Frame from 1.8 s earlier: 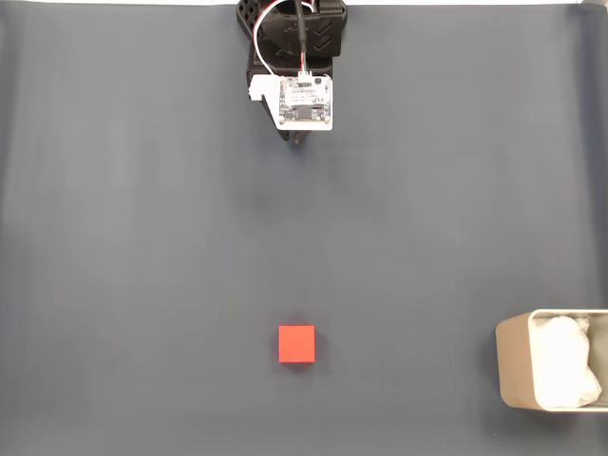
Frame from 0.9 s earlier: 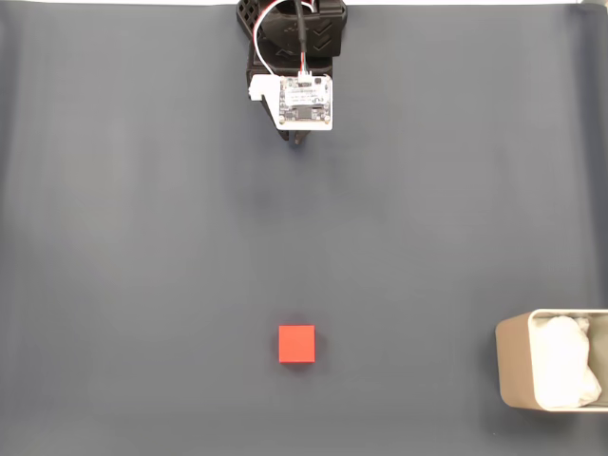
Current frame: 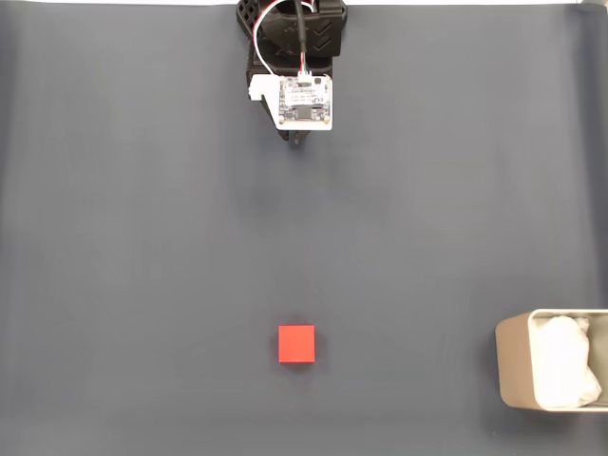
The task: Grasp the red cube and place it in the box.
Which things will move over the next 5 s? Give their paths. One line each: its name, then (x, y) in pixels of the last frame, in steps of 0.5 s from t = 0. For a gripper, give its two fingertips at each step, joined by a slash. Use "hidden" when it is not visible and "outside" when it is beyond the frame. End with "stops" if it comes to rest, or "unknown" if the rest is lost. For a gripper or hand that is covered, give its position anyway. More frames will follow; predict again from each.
black robot gripper: (287, 140)/(297, 143) (287, 140)/(295, 143) (291, 158)/(300, 161) (294, 176)/(305, 179) (298, 194)/(311, 197) (300, 223)/(314, 226) (289, 260)/(332, 266) (275, 289)/(346, 291) (275, 314)/(359, 311) (275, 333)/(367, 327) (275, 343)/(367, 338)

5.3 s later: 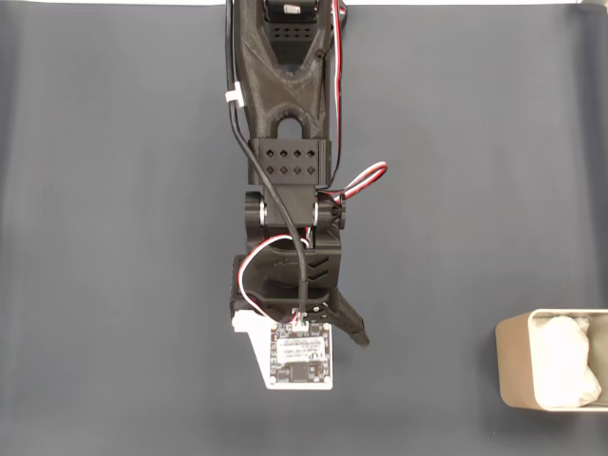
red cube: hidden hidden hidden hidden hidden hidden hidden hidden (395, 346) (519, 326) (568, 333)
black robot gripper: (275, 350)/(367, 346) (274, 354)/(367, 351) (274, 355)/(367, 351) (277, 355)/(364, 351) (279, 354)/(348, 351) (281, 353)/(331, 351) (283, 352)/(319, 352) (299, 355)/(337, 351) (374, 352)/(415, 336) (496, 340)/(539, 310) (550, 348)/(588, 316)

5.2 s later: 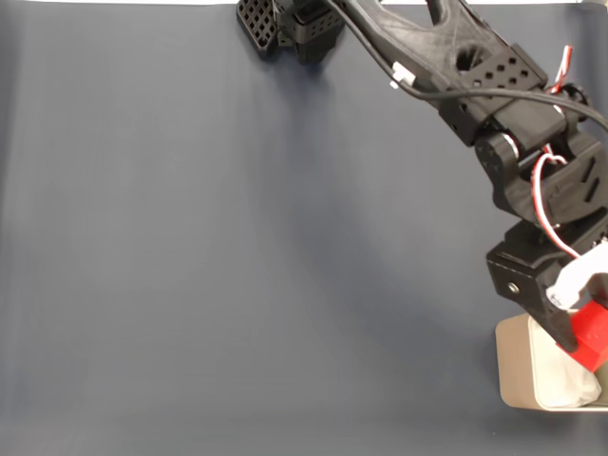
red cube: (587, 336) (584, 344) (583, 347) (574, 359) (563, 365) (556, 360) (549, 355) stops
black robot gripper: (572, 351)/(606, 318) (565, 360)/(605, 327) (564, 363)/(605, 330) (563, 363)/(606, 325) (562, 363)/(602, 329) (562, 363)/(592, 341) (563, 364)/(582, 353) (491, 350)/(506, 346) (370, 327)/(386, 327) (315, 283)/(329, 285) (304, 225)/(315, 227)

